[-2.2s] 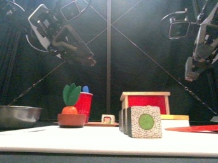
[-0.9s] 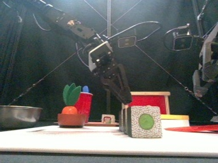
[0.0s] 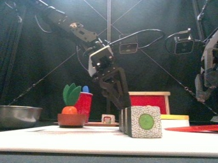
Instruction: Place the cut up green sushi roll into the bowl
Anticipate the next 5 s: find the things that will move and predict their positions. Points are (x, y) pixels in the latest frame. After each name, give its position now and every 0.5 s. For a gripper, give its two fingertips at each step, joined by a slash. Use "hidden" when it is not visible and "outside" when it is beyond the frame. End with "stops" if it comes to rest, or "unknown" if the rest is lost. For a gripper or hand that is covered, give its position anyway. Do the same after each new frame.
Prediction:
sushi piece with red center: (133, 121) (133, 121) (133, 121) (133, 113) (132, 104) (131, 95) (103, 92) (68, 92) (33, 91) (32, 103) hidden
left gripper: (128, 112)/(124, 112) (128, 111)/(124, 112) (127, 115)/(123, 115) (127, 110)/(123, 110) (127, 103)/(124, 103) (127, 95)/(125, 96) (100, 93)/(99, 94) (65, 93)/(66, 93) (30, 92)/(33, 93) (28, 104)/(32, 104) (27, 104)/(32, 104)
right gripper: (202, 102)/(199, 101) (203, 104)/(199, 102) (203, 105)/(200, 104) (204, 106)/(200, 105) (204, 107)/(201, 106) (204, 108)/(201, 107) (203, 107)/(200, 106) (201, 106)/(198, 105) (199, 105)/(196, 104) stops

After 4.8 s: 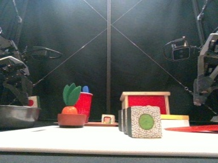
left gripper: (26, 105)/(32, 105) (36, 95)/(39, 96) (82, 59)/(80, 62) (122, 75)/(119, 84) (128, 103)/(123, 108) (128, 116)/(123, 117) (125, 126)/(121, 125) (125, 127)/(122, 126) (133, 118)/(130, 118) (135, 115)/(131, 116) (133, 119)/(130, 119)
right gripper: (198, 105)/(195, 104) (199, 106)/(195, 105) (198, 106)/(195, 105) (198, 106)/(195, 105) (199, 106)/(196, 105) (200, 108)/(197, 107) (200, 108)/(197, 107) (201, 109)/(198, 108) (201, 109)/(198, 108) (202, 109)/(199, 108) (203, 110)/(200, 109)

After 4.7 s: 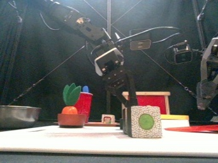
sushi piece with red center: (130, 124) (130, 124) (121, 118) (79, 90) (47, 68) hidden hidden hidden hidden hidden hidden
left gripper: (136, 115)/(131, 116) (131, 121)/(128, 121) (119, 120)/(118, 120) (76, 91)/(80, 92) (39, 73)/(47, 75) (25, 100)/(32, 100) (43, 107)/(46, 109) (80, 103)/(78, 109) (118, 99)/(111, 109) (133, 101)/(124, 110) (134, 106)/(126, 113)

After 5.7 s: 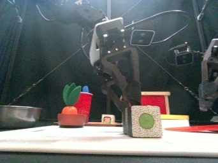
sushi piece with green center: (138, 121) (126, 96) (114, 71) (45, 73) hidden hidden hidden hidden hidden hidden hidden
sushi piece with green center: (145, 121) (143, 125) (140, 128) (140, 128) (140, 128) (140, 128) (140, 128) (140, 128) (140, 128) (140, 128) (132, 122)
left gripper: (136, 112)/(128, 116) (123, 89)/(118, 94) (109, 66)/(108, 72) (41, 68)/(49, 74) (26, 80)/(31, 86) (29, 92)/(27, 101) (58, 62)/(58, 81) (95, 36)/(96, 65) (123, 88)/(118, 105) (139, 113)/(130, 120) (130, 124)/(125, 122)

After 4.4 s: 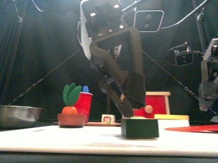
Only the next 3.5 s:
sushi piece with green center: (140, 128) (140, 128) (103, 96) (51, 80) (9, 91) (16, 99) (7, 107) (7, 106)
left gripper: (139, 109)/(130, 118) (139, 131)/(131, 127) (98, 97)/(101, 100) (45, 79)/(55, 86) (3, 90)/(16, 95) (13, 99)/(20, 101) (7, 104)/(15, 106) (48, 56)/(50, 75)
right gripper: (204, 111)/(201, 110) (206, 112)/(203, 111) (207, 112)/(204, 111) (207, 113)/(204, 112) (207, 112)/(204, 111) (206, 112)/(203, 111) (206, 112)/(203, 111) (196, 102)/(193, 101)

